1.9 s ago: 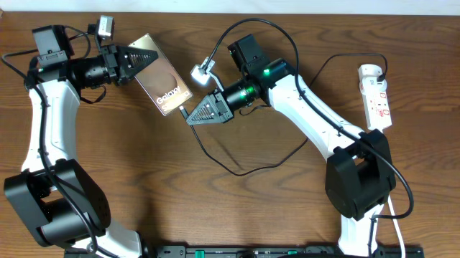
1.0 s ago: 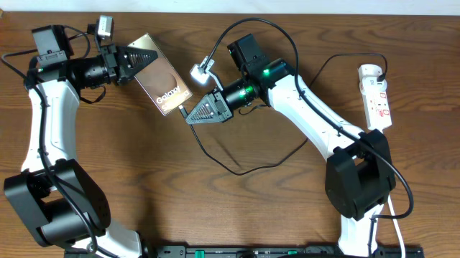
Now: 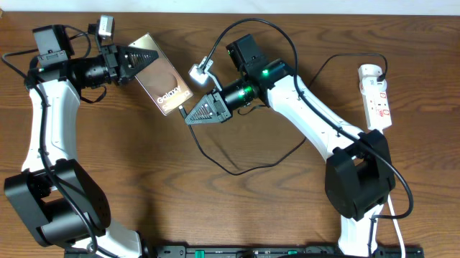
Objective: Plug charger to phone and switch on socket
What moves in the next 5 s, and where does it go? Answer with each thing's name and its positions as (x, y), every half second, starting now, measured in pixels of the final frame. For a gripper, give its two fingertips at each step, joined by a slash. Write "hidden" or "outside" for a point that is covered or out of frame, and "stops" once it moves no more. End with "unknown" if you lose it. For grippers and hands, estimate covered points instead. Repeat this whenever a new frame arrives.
Galaxy smartphone: (160, 74) (159, 72) (159, 71) (170, 82) (195, 105) (222, 119) (225, 122) (228, 126) stops
black charging cable: (305, 139) (306, 139) (306, 138) (307, 137) (314, 138) (329, 141) (331, 141) stops
robot's left gripper: (156, 56)/(156, 55) (155, 55)/(155, 55) (160, 53)/(160, 53) (170, 57)/(170, 57) (200, 93)/(201, 93) (231, 105)/(232, 105) (230, 110)/(231, 110) (234, 115)/(234, 114) (233, 119)/(234, 119) (229, 120)/(236, 118) (225, 120)/(234, 118)
robot's right gripper: (187, 120)/(187, 120) (186, 115)/(186, 115) (183, 111)/(183, 111) (190, 109)/(196, 106) (235, 78)/(246, 79) (244, 86)/(262, 87) (251, 87)/(275, 87) (252, 88)/(278, 89) (255, 90)/(281, 90) stops

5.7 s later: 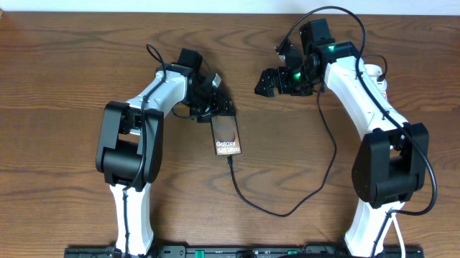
robot's left gripper: (219, 119)/(233, 114) (216, 118)/(229, 114) (212, 117)/(226, 113) (191, 116)/(211, 112) (146, 68)/(182, 60) (140, 70)/(178, 63) stops
robot's right gripper: (256, 91)/(283, 91) (256, 91)/(283, 91) (257, 92)/(283, 92) (257, 92)/(283, 92) (288, 78)/(323, 74) (338, 97)/(387, 91) (349, 124)/(401, 118) (351, 150)/(402, 145) (357, 126)/(411, 122) (350, 133)/(397, 132) (340, 137)/(383, 136)

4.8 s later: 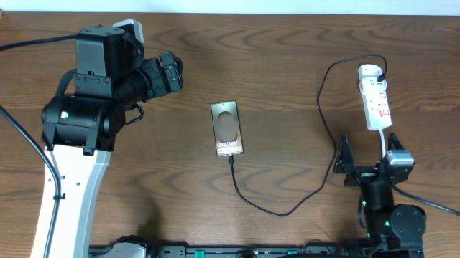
robot's left gripper: (140, 70)/(178, 63) (140, 70)/(178, 63) (140, 70)/(178, 63) (140, 70)/(178, 63) (140, 70)/(178, 63) (140, 71)/(178, 63) (124, 69)/(165, 66) (85, 100)/(130, 96) (95, 142)/(137, 137) (100, 144)/(140, 139) (108, 149)/(146, 145)
robot's right gripper: (342, 135)/(387, 133) (334, 141)/(375, 140) (330, 146)/(369, 145) stops

